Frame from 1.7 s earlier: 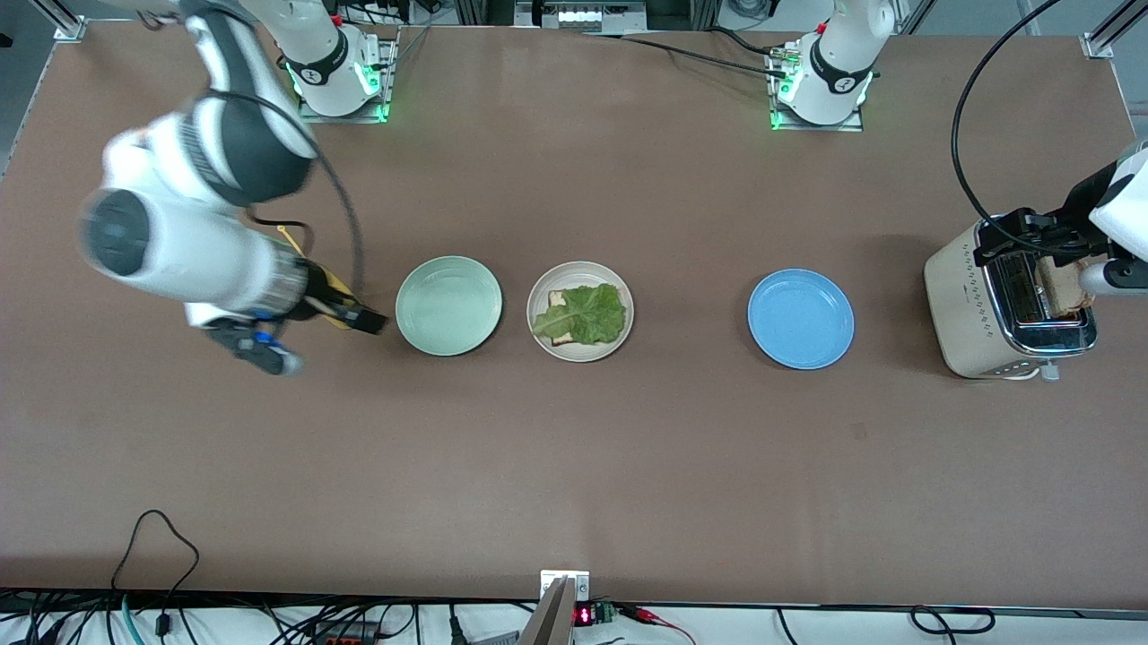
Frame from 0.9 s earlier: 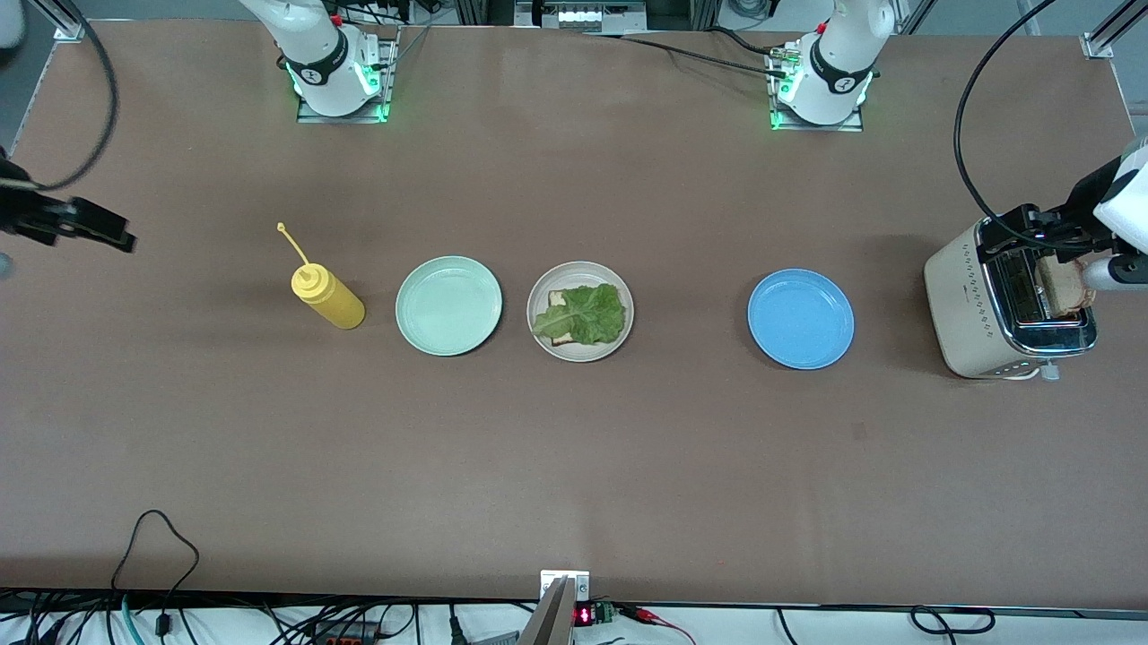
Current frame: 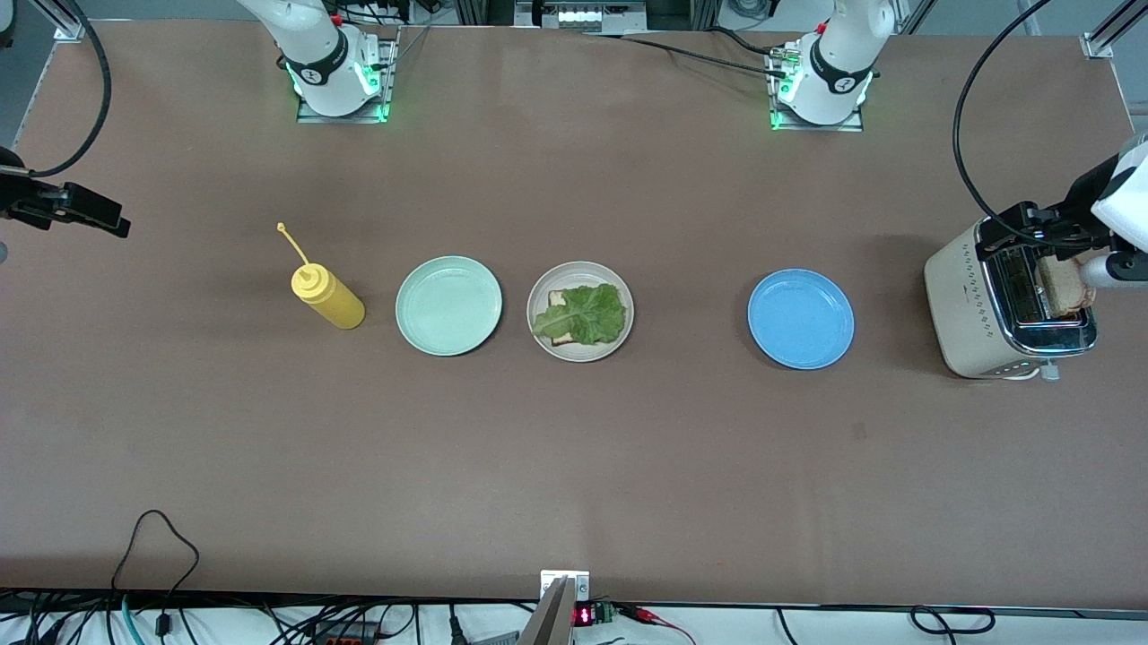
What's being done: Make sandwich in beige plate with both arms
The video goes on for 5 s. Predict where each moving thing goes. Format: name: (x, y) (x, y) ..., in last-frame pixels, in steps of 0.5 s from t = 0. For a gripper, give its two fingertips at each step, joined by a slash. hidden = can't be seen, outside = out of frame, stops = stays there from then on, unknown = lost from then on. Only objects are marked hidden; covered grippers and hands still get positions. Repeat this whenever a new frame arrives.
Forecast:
slice of toast: (1058, 288) (1058, 288) (1058, 288) (1058, 288) (1058, 288) (1058, 288) (1057, 288) (1039, 283) (971, 263) (902, 244) (821, 230)
robot's left gripper: (980, 254)/(1054, 254) (979, 254)/(1053, 254) (990, 278)/(1058, 273) (1079, 285)/(1140, 274) (1078, 292)/(1129, 281) (1064, 287)/(1110, 275) (1057, 285)/(1084, 278) (1068, 281)/(1074, 280) (1118, 249)/(1124, 248) (1024, 223)/(1029, 224) (824, 219)/(828, 222)

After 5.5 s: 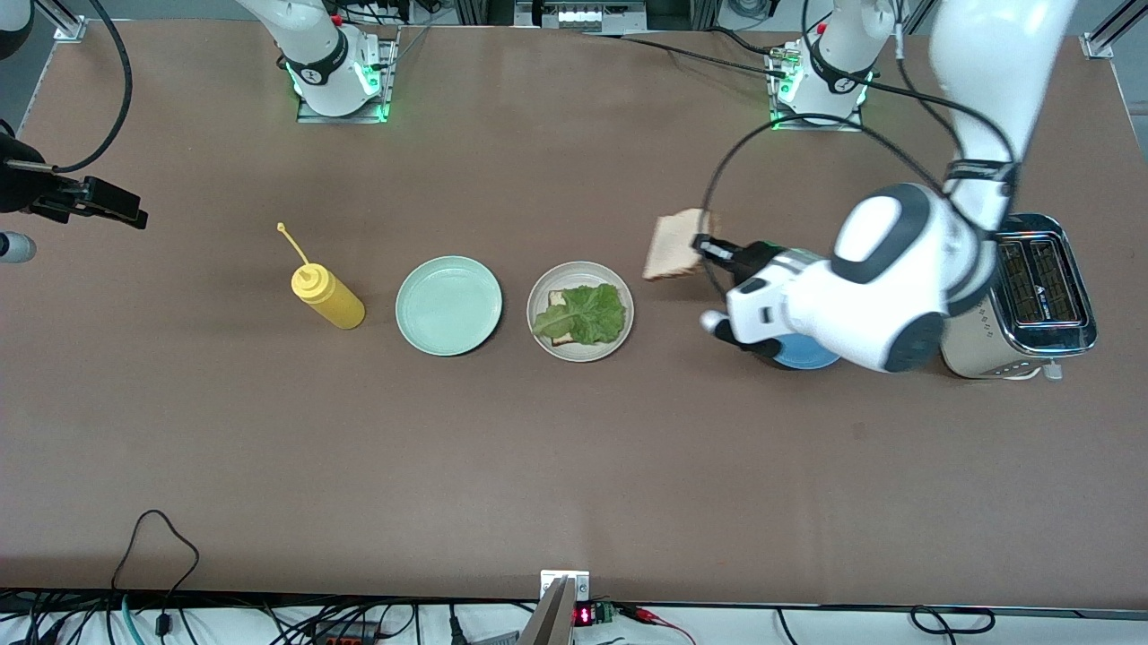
slice of toast: (676, 244) (596, 259) (575, 279) (579, 291) (579, 299) (578, 300) (581, 303) stops
robot's left gripper: (688, 240)/(693, 242) (613, 259)/(618, 260) (581, 270)/(585, 271) (597, 290)/(600, 291) (597, 294)/(600, 295) (596, 293)/(599, 294) (602, 299)/(604, 300) (600, 298)/(617, 307) (613, 308)/(635, 319) (652, 328)/(672, 338) (693, 327)/(721, 342)

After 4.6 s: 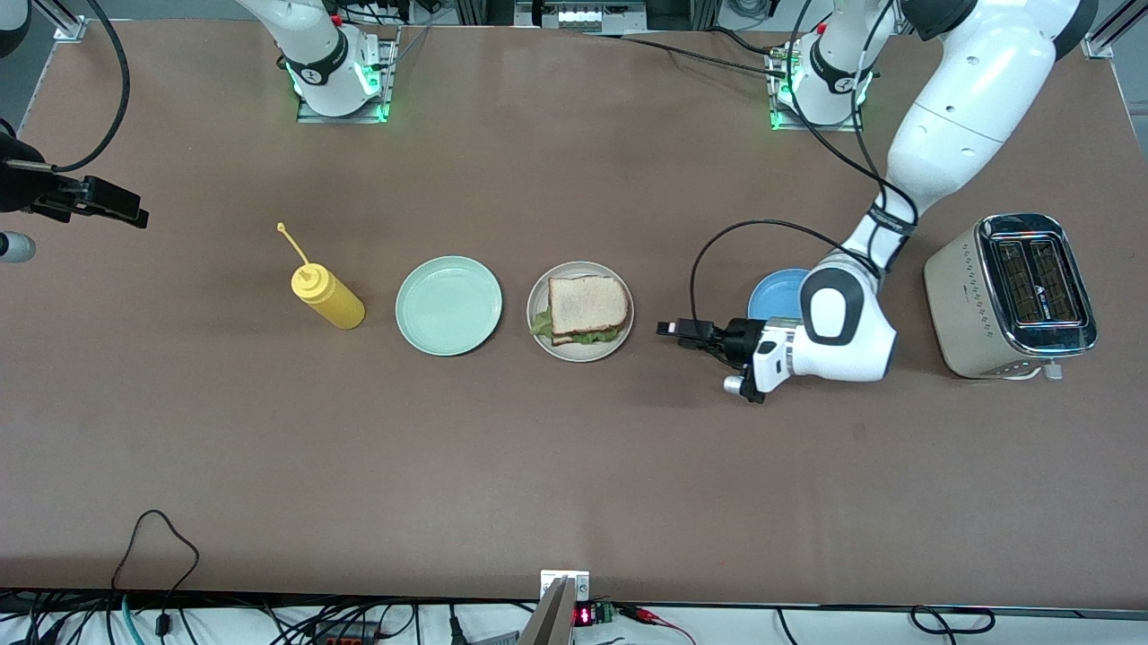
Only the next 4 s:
robot's left gripper: (657, 328)/(678, 339) (697, 325)/(727, 341) (794, 324)/(839, 341) (857, 329)/(916, 340) (948, 320)/(1024, 324) (986, 270)/(1059, 268) (976, 249)/(1048, 246) (980, 226)/(1050, 223) (977, 215)/(1047, 212)
robot's right gripper: (71, 215)/(142, 221) (71, 215)/(142, 221) (51, 211)/(120, 219) (56, 199)/(125, 207) (48, 201)/(117, 210) (33, 198)/(101, 209) stops

